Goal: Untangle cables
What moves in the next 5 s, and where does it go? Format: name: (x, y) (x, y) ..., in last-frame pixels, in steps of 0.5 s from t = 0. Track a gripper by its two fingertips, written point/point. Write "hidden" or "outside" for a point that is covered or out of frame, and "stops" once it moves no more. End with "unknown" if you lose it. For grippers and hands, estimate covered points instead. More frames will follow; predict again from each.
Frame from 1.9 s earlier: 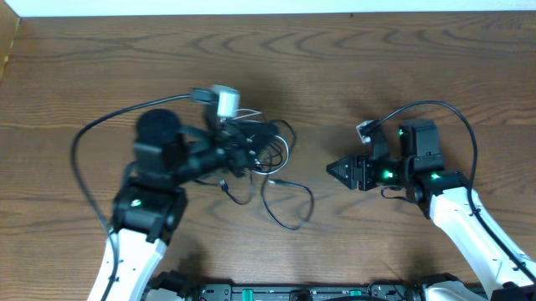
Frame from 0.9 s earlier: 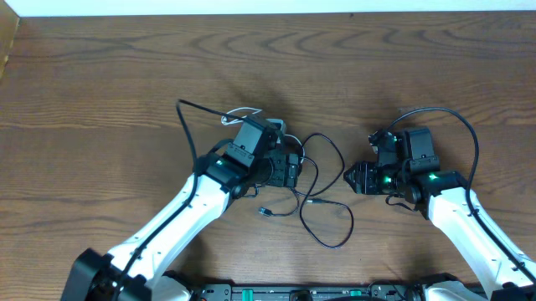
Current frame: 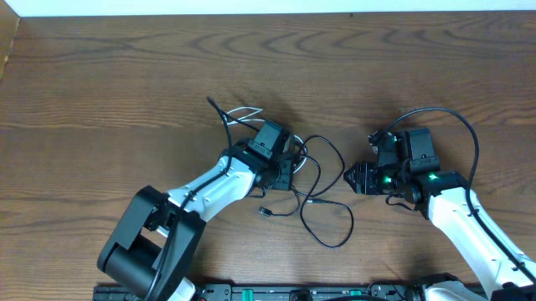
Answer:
thin black cable: (293, 177) (295, 174) (308, 162) (313, 155) (316, 154) (317, 162) (326, 173) (335, 171) (349, 150) (353, 141) (359, 143)
white cable: (269, 140) (276, 141) (293, 149) (291, 150) (290, 150) (288, 158) (293, 171) (302, 173) (323, 166) (337, 165) (336, 167)
thick black cable: (318, 191) (322, 194) (325, 191) (325, 191) (326, 192) (327, 197) (329, 204) (333, 206) (348, 201) (357, 201) (356, 203)
robot's left gripper: (275, 175)/(292, 178) (291, 181)/(292, 181) (303, 148)/(305, 149) (316, 152)/(317, 153) (324, 157)/(325, 158) (334, 158)/(335, 160) (298, 162)/(313, 169) (280, 165)/(296, 169) (280, 169)/(297, 172) (304, 157)/(327, 164) (310, 158)/(336, 168)
robot's right gripper: (345, 175)/(363, 176) (345, 175)/(363, 176) (327, 161)/(340, 157) (323, 159)/(335, 154) (322, 147)/(331, 140) (314, 156)/(314, 156) (358, 179)/(358, 179) (352, 170)/(352, 170) (361, 128)/(361, 128) (360, 128)/(360, 128) (359, 105)/(359, 105)

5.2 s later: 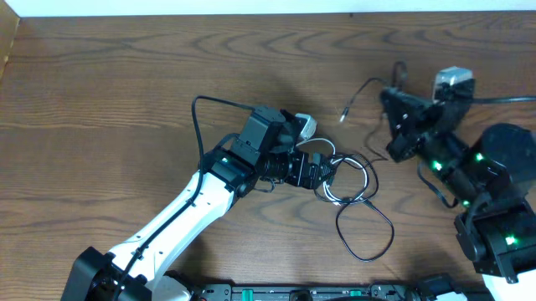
thin black cable: (365, 142) (387, 176) (397, 188) (407, 199) (407, 199) (407, 199) (407, 199) (404, 198) (395, 192) (390, 188) (390, 188)
robot's left gripper: (309, 161)/(335, 171) (299, 166)/(327, 175) (298, 168)/(326, 177) (297, 169)/(325, 178) (288, 170)/(318, 178) (267, 168)/(299, 175) (266, 169)/(298, 176) (265, 170)/(297, 177) stops
robot's right gripper: (386, 94)/(386, 94) (462, 135)/(462, 135) (459, 148)/(494, 168) (427, 166)/(460, 185) (402, 183)/(429, 196) (398, 183)/(424, 191) (387, 186)/(418, 189) (403, 183)/(403, 183) (412, 111)/(412, 111) (436, 90)/(436, 90) (391, 140)/(408, 135)

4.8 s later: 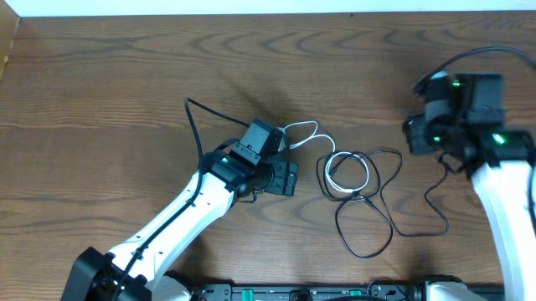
thin black cable: (390, 188) (390, 188) (390, 188) (389, 188) (386, 185) (387, 182) (387, 182) (387, 182) (386, 184) (382, 186) (379, 185)
white cable: (335, 159) (335, 159) (335, 159) (334, 158) (332, 152) (332, 149) stops
thick black cable: (357, 201) (357, 201) (357, 201) (355, 200) (347, 195) (347, 193) (347, 193) (347, 193) (347, 193) (343, 194) (340, 194)
robot's right gripper: (401, 130)/(416, 127) (384, 159)/(400, 153) (385, 159)/(401, 152) (382, 159)/(394, 154) (389, 166)/(389, 166) (379, 116)/(379, 116) (385, 117)/(394, 113) (385, 136)/(403, 131) (384, 154)/(401, 149) (378, 165)/(378, 165) (365, 160)/(365, 160)

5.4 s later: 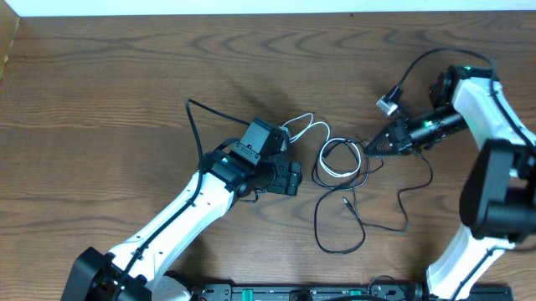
thin black cable: (378, 181) (378, 135) (399, 107) (465, 132) (492, 165) (478, 150) (469, 136) (471, 136) (487, 137) (499, 143) (504, 150)
white cable: (328, 147) (332, 138) stops
thick black cable: (340, 193) (346, 178) stops
robot's right gripper: (366, 150)/(366, 150) (380, 109)/(380, 109) (456, 67)/(456, 67) outside outside (491, 134)/(518, 154) (454, 170)/(472, 187) (454, 186)/(454, 187) (490, 158)/(490, 158) outside (461, 139)/(480, 158)

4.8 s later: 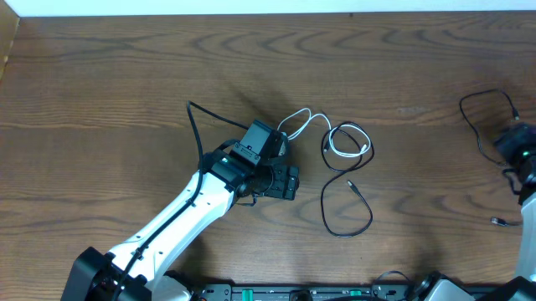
white cable: (332, 134) (332, 134) (332, 134) (332, 134) (326, 138) (319, 145) (317, 148) (317, 148) (321, 138) (336, 99) (363, 80)
thick black cable: (347, 176) (347, 176) (347, 176) (347, 176) (347, 179) (347, 182) (347, 182) (347, 182) (345, 182) (337, 178) (332, 176)
robot's left gripper: (266, 178)/(298, 185) (266, 178)/(298, 185) (253, 181)/(286, 187) stops
robot's right gripper: (500, 131)/(517, 150) (392, 156)/(414, 163) (352, 141)/(374, 137) (341, 164)/(360, 151) (348, 158)/(348, 158) (349, 100)/(349, 100) (354, 138)/(364, 133) (327, 182)/(340, 172) (319, 179)/(319, 179) (341, 87)/(341, 87) (373, 64)/(373, 64)

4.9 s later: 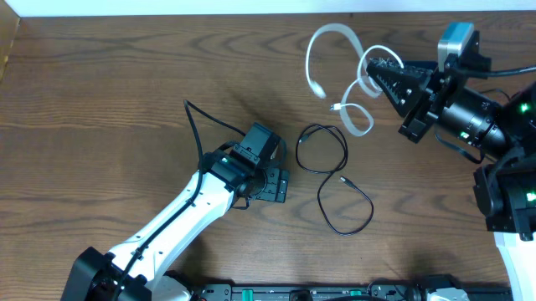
white cable: (353, 76) (404, 95) (454, 114) (486, 141) (459, 147) stops
thick black cable: (332, 176) (332, 176) (332, 176) (332, 176) (332, 176) (332, 176) (331, 176) (330, 176) (358, 163) (390, 153) (400, 161)
robot's right gripper: (370, 67)/(370, 67) (426, 65)/(426, 65) outside outside (437, 92)/(455, 97) (356, 158)/(374, 156) (341, 179)/(356, 171) (345, 180)/(346, 180) (391, 147)/(391, 147) (517, 115)/outside (409, 130)/(425, 134)

